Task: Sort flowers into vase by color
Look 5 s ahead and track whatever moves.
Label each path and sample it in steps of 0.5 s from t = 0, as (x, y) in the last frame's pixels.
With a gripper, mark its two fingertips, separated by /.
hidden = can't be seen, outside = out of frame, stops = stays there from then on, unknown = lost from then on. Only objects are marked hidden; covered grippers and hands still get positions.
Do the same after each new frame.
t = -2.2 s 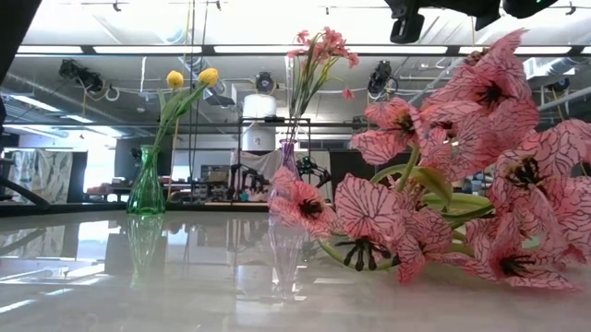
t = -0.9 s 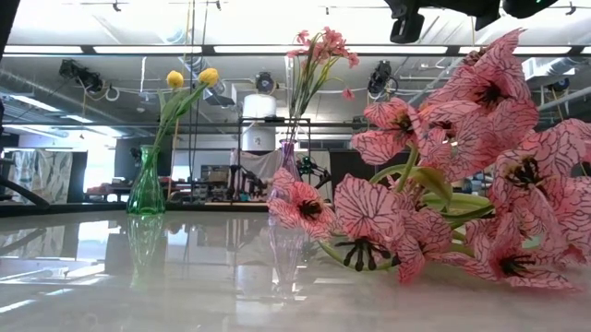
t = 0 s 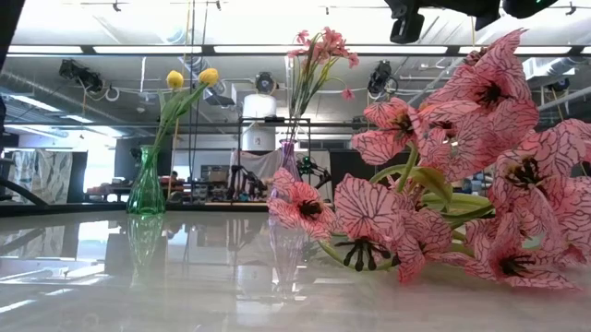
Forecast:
pink flower bunch with veined petals: (452, 184) (452, 184) (452, 184) (452, 184) (452, 184) (452, 184) (452, 184) (455, 186) (458, 187) (462, 189) (471, 189)
robot's left gripper: outside outside outside (287, 12)/outside (282, 83)/(264, 69) (280, 99)/(259, 88) (294, 153)/(264, 156) (344, 154)/(309, 168) (362, 160)/(316, 187) (371, 189)/(324, 219) (360, 198)/(324, 219)

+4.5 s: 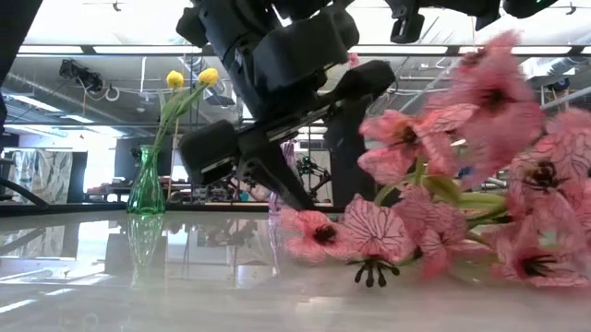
pink flower bunch with veined petals: (462, 189) (471, 189) (479, 189) (489, 198) (466, 187) (442, 170) (395, 132) (339, 77) (306, 22) (285, 4) (255, 2)
robot's left gripper: (371, 189)/(324, 219) (360, 198)/(324, 219) (358, 218)/(335, 232) (349, 226)/(340, 231) (346, 228)/(345, 228) (341, 188)/(341, 188) (314, 129)/(314, 129) (295, 59)/(295, 59) (272, 2)/(272, 1) outside outside

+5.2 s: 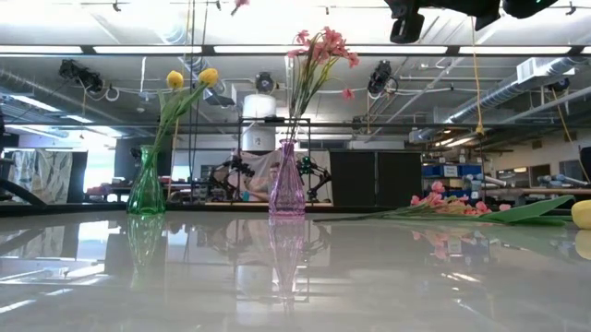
pink flower bunch with veined petals: (242, 2) (257, 17) (268, 28) (263, 21) (263, 21) (268, 25) (273, 31) (276, 40) (280, 51) (282, 59) (284, 65)
robot's left gripper: outside (250, 26)/(250, 25) (267, 25)/(267, 25) outside (263, 13)/(263, 13) (273, 32)/(273, 32) (276, 36)/(277, 36) (277, 44)/(277, 44) (282, 55)/(282, 55) (286, 65)/(286, 65) (289, 75)/(289, 76)

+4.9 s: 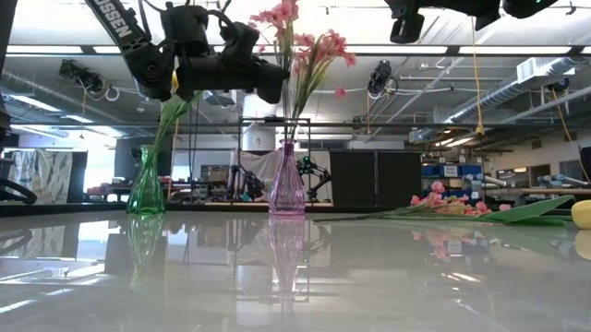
pink flower bunch with veined petals: (284, 65) (285, 69) (287, 73) (288, 78) (289, 81) (291, 81) (290, 81) (288, 81) (281, 81) (275, 82) (270, 83)
robot's left gripper: (288, 73)/(288, 73) (290, 79)/(290, 79) (293, 91)/(293, 91) (293, 100)/(293, 100) (293, 105)/(293, 105) (292, 105)/(294, 105) (292, 104)/(297, 104) (292, 105)/(298, 104) (284, 99)/(291, 99) (274, 104)/(281, 105) (270, 96)/(277, 96)

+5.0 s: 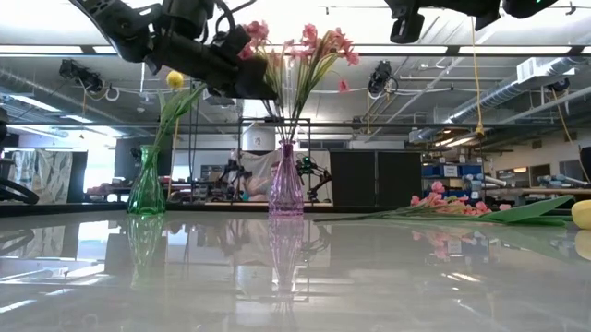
robot's left gripper: (270, 96)/(277, 96) (262, 88)/(269, 87) (243, 87)/(251, 85) (223, 78)/(229, 73) (221, 68)/(224, 54) (215, 51)/(214, 30) (195, 4)/outside outside stops
robot's right gripper: outside outside outside outside outside outside outside outside outside outside/(359, 15) outside/(358, 24)

